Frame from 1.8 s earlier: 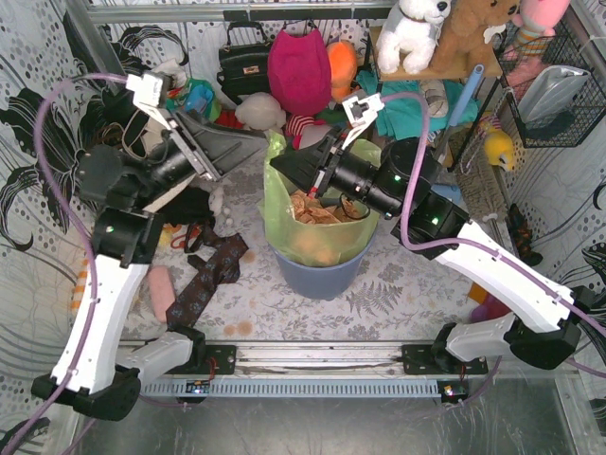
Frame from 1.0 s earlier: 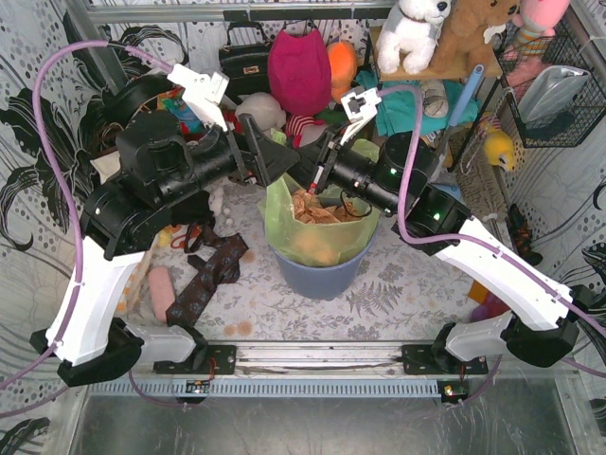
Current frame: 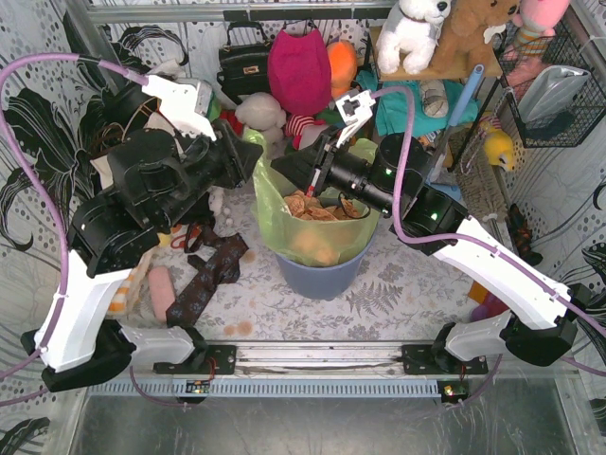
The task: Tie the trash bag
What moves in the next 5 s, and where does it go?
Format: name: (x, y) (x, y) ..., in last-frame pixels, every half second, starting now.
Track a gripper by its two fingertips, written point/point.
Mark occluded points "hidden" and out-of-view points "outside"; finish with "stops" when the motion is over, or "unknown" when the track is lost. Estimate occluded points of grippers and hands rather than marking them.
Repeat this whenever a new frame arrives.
robot's left gripper: (246, 145)/(259, 147) (275, 149)/(275, 149) (272, 157)/(272, 157) (264, 167)/(264, 167) (274, 178)/(274, 178) (305, 195)/(305, 195) (297, 170)/(297, 170) (269, 156)/(282, 174) (269, 161)/(283, 186) (281, 190)/(282, 233) (280, 188)/(284, 232)
robot's right gripper: (274, 160)/(274, 160) (280, 161)/(280, 161) (278, 159)/(290, 148) (272, 186)/(283, 167) (278, 157)/(278, 157) (278, 160)/(278, 160) (308, 167)/(322, 150) (304, 180)/(315, 159) (286, 182)/(298, 150) (279, 173)/(286, 145) (275, 183)/(279, 161)

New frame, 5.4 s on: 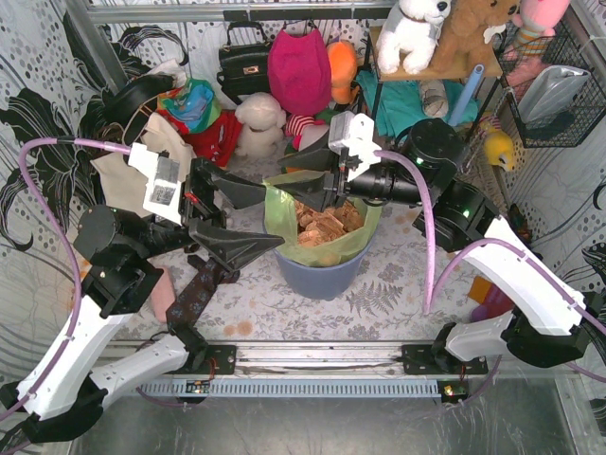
green trash bag: (321, 217) (321, 216) (321, 215) (318, 213) (320, 213) (321, 212) (323, 208) (324, 206) (321, 206) (316, 205) (315, 205)
robot's left gripper: (280, 189)/(285, 233) (279, 184)/(286, 227) (282, 182)/(290, 224) (245, 175)/(267, 216) (278, 150)/(302, 191) (291, 183)/(295, 191) (290, 186)/(292, 189) (289, 185)/(291, 187) (289, 184)/(291, 188) (277, 177)/(279, 179) (266, 173)/(268, 176)
robot's right gripper: (275, 185)/(278, 165) (286, 201)/(289, 168) (281, 195)/(285, 166) (279, 167)/(279, 167) (276, 171)/(276, 171) (277, 164)/(277, 164) (324, 124)/(349, 105) (346, 154)/(377, 141) (350, 154)/(352, 153) (336, 143)/(337, 142) (367, 153)/(390, 140)

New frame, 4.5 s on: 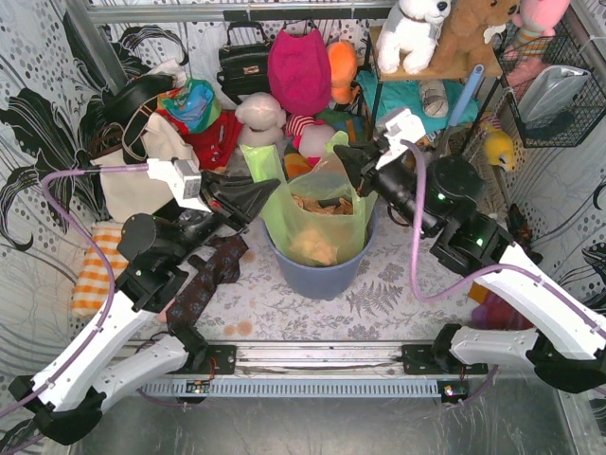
green trash bag: (315, 205) (315, 205) (315, 205) (317, 204) (319, 203) (321, 203) (315, 197) (309, 194) (306, 201) (302, 198) (299, 205)
blue trash bin: (318, 242) (318, 242) (318, 242) (318, 242) (318, 242) (318, 242) (315, 242) (306, 244) stops
robot's left gripper: (276, 176)/(278, 179) (266, 173)/(268, 176) (267, 174)/(269, 176) (269, 174)/(271, 176) (270, 176)/(272, 178) (271, 176)/(272, 178) (260, 156)/(260, 156) (267, 144)/(267, 144) (250, 119)/(250, 119) (263, 150)/(263, 150) (227, 136)/(240, 157)
robot's right gripper: (337, 144)/(338, 143) (367, 149)/(391, 136) (341, 146)/(368, 131) (363, 148)/(376, 140) (368, 157)/(383, 148) (374, 141)/(376, 140) (343, 124)/(343, 124) (366, 124)/(366, 124) (350, 115)/(350, 115) (338, 130)/(338, 130) (342, 133)/(366, 111)

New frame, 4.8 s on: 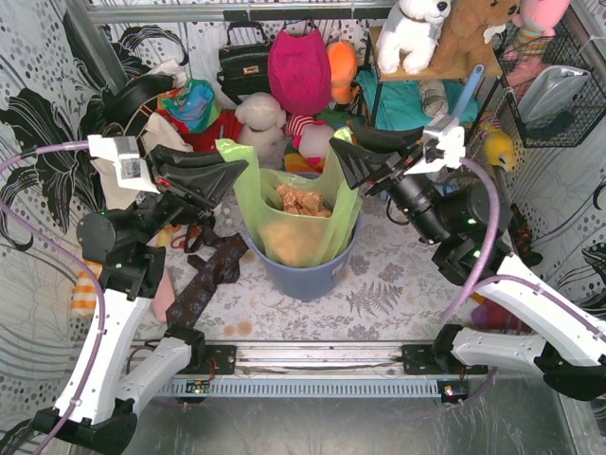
robot's left gripper: (240, 149)/(245, 158) (223, 125)/(243, 156) (249, 122)/(263, 154) (242, 126)/(250, 150) (245, 134)/(249, 146) (244, 137)/(248, 150) (245, 143)/(247, 148) (239, 126)/(239, 126) (247, 147)/(247, 147) (241, 157)/(241, 157) (240, 154)/(240, 154)
robot's right gripper: (334, 137)/(349, 125) (342, 138)/(373, 102) (351, 119)/(375, 86) (371, 137)/(377, 105) (369, 150)/(370, 111) (341, 154)/(341, 125) (332, 145)/(332, 143) (337, 115)/(337, 115) (338, 136)/(338, 136) (342, 138)/(342, 138) (344, 135)/(344, 135)

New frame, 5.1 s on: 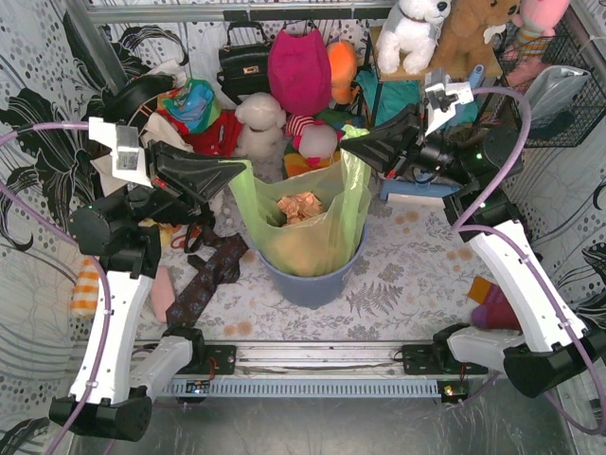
green trash bag: (305, 210) (305, 205) (302, 211) (305, 212) (308, 213) (310, 214) (309, 215) (308, 216) (307, 217) (303, 216) (297, 222)
robot's left gripper: (242, 159)/(242, 159) (239, 146)/(239, 146) (228, 134)/(239, 160) (208, 117)/(217, 156) (264, 119)/(266, 151) (336, 143)/(339, 170) (350, 153)/(358, 186) (364, 155)/(370, 192) (377, 160)/(379, 188) (378, 177)/(378, 177) (357, 205)/(357, 205)
robot's right gripper: (341, 140)/(341, 140) (343, 129)/(343, 129) (340, 149)/(342, 142) (349, 162)/(355, 132) (355, 171)/(366, 141) (370, 171)/(379, 151) (371, 159)/(371, 159) (368, 169)/(368, 169) (363, 169)/(363, 169) (361, 172)/(362, 160) (351, 147)/(355, 123)

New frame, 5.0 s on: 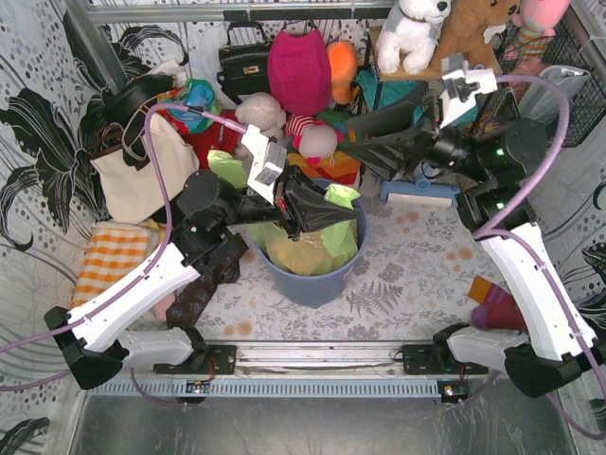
green trash bag: (296, 223) (296, 226) (296, 226) (296, 225) (296, 223) (300, 222) (306, 221) (308, 221) (307, 223) stops
robot's left gripper: (357, 208)/(357, 208) (347, 233)/(347, 233) (346, 237)/(346, 237) (346, 238)/(346, 238) (345, 226)/(345, 226) (348, 207)/(348, 207) (338, 181)/(338, 181) (324, 176)/(324, 176) (315, 166)/(315, 166) (309, 163)/(309, 163) (307, 163)/(307, 163)
robot's right gripper: (344, 145)/(349, 122) (278, 154)/(281, 126) (231, 174)/(233, 143) (219, 166)/(220, 152) (222, 150)/(223, 145) (231, 138)/(231, 138) (284, 135)/(284, 135) (314, 142)/(314, 142) (320, 159)/(320, 159) (307, 169)/(307, 169) (303, 187)/(303, 187)

